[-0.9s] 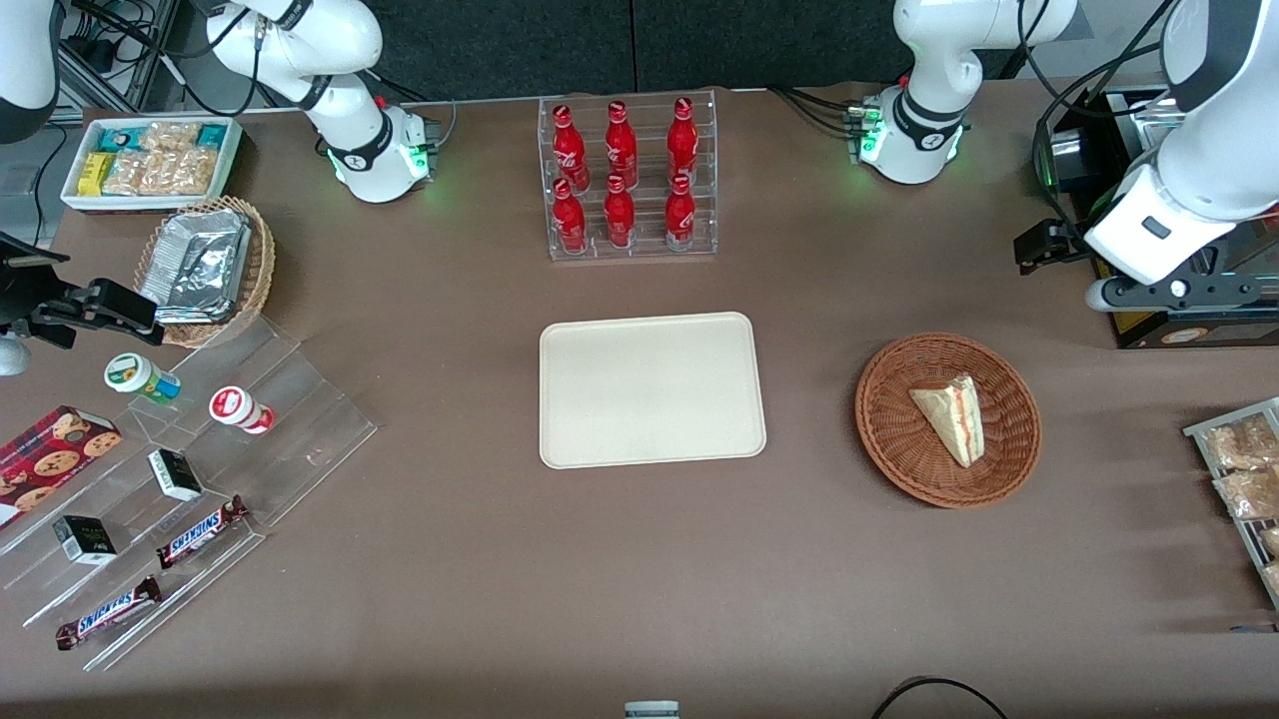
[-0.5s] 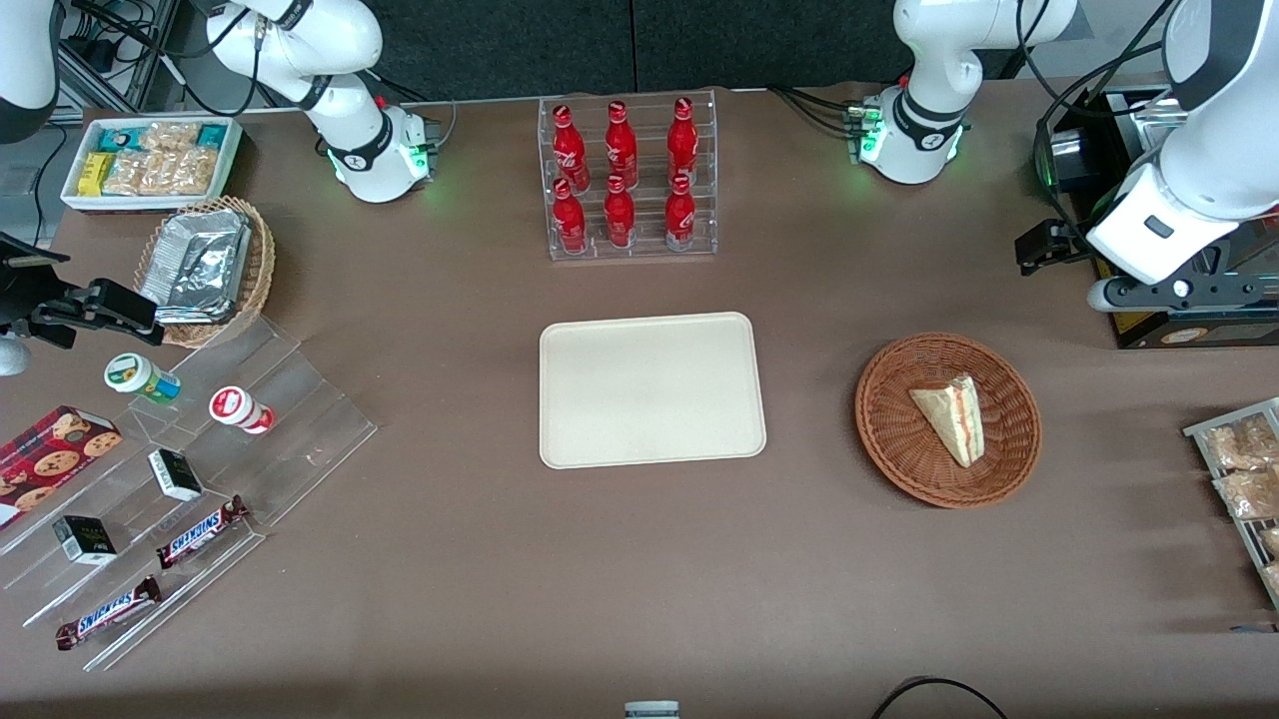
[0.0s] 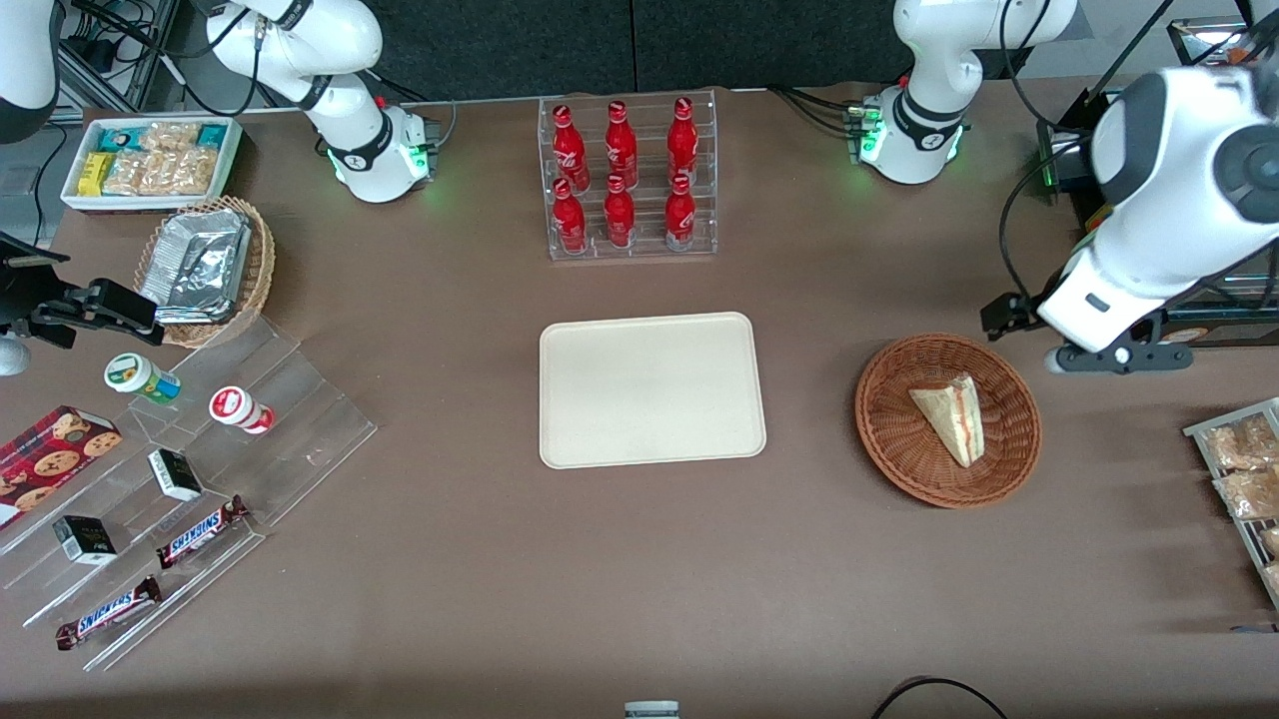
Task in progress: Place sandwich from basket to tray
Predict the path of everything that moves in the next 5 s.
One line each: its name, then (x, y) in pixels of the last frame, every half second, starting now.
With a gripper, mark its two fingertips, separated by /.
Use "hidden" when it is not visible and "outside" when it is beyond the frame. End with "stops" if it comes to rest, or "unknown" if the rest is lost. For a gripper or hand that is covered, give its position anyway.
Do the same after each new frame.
triangular sandwich: (953, 417) (953, 417) (953, 417) (953, 417) (945, 413) (929, 405) (848, 392) (733, 385) (684, 392) (668, 396) (653, 400)
gripper: (993, 336)/(1065, 334) (969, 384)/(1028, 366) (953, 404)/(1002, 378) (937, 415)/(982, 391) (944, 406)/(961, 397) (960, 391)/(970, 386) (846, 362)/(856, 361) (726, 351)/(737, 351) (673, 372)/(683, 371) (648, 380)/(657, 380) (644, 385)/(654, 384)

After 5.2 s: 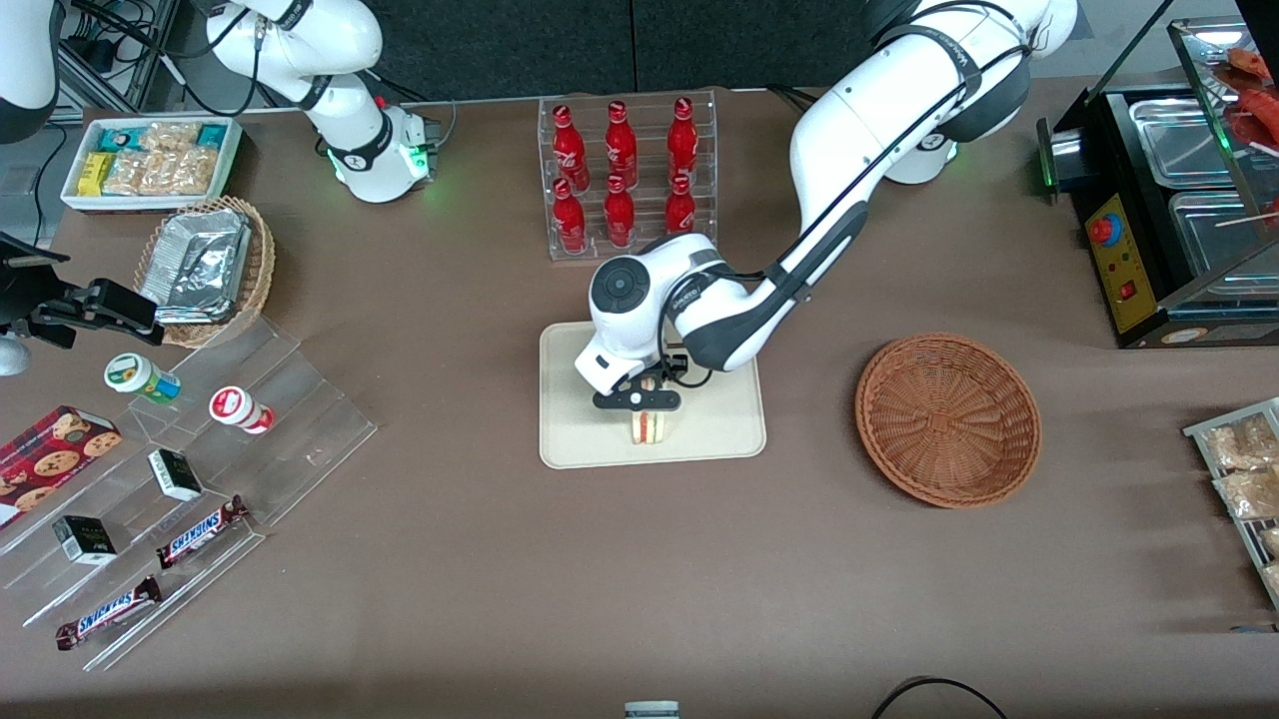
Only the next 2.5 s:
gripper: (638, 385)/(659, 385) (619, 395)/(673, 393) (645, 409)/(703, 409) (726, 435)/(791, 427) (852, 438)/(920, 433) (957, 390)/(1030, 386)

